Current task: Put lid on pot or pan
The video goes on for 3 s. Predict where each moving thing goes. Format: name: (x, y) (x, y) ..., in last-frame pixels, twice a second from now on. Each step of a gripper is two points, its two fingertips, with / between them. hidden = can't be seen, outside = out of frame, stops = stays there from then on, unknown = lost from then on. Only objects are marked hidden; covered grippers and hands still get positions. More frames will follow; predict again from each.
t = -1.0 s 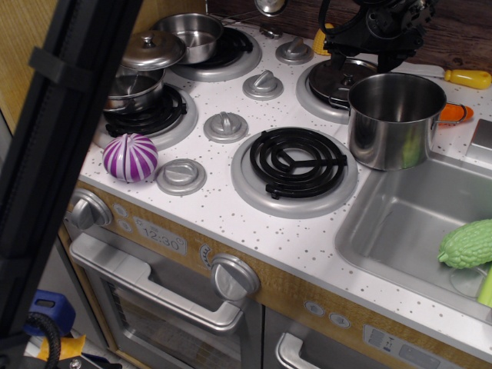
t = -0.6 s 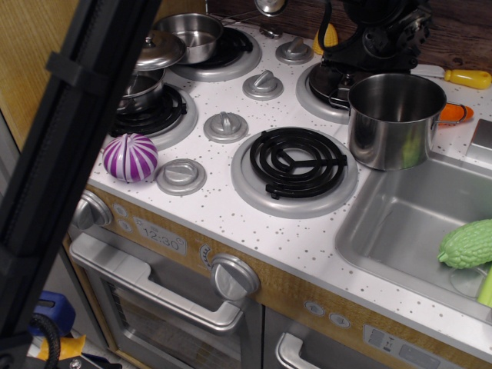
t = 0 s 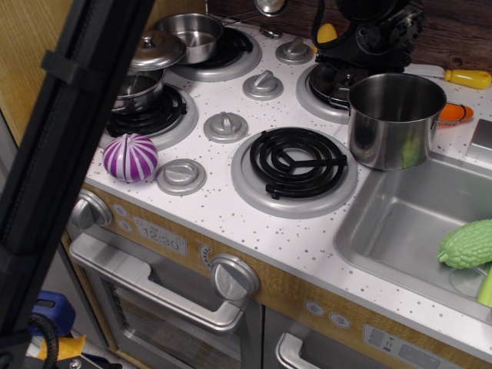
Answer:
dark steel lid: (347, 81) (339, 78) (338, 77) (333, 75) (317, 64) (303, 42) (339, 48)
black robot gripper: (328, 83)/(371, 88) (321, 73)/(356, 78) (330, 72)/(345, 74) (326, 70)/(340, 71) (314, 56)/(327, 59) (300, 34)/(313, 38) (334, 40)/(349, 43)

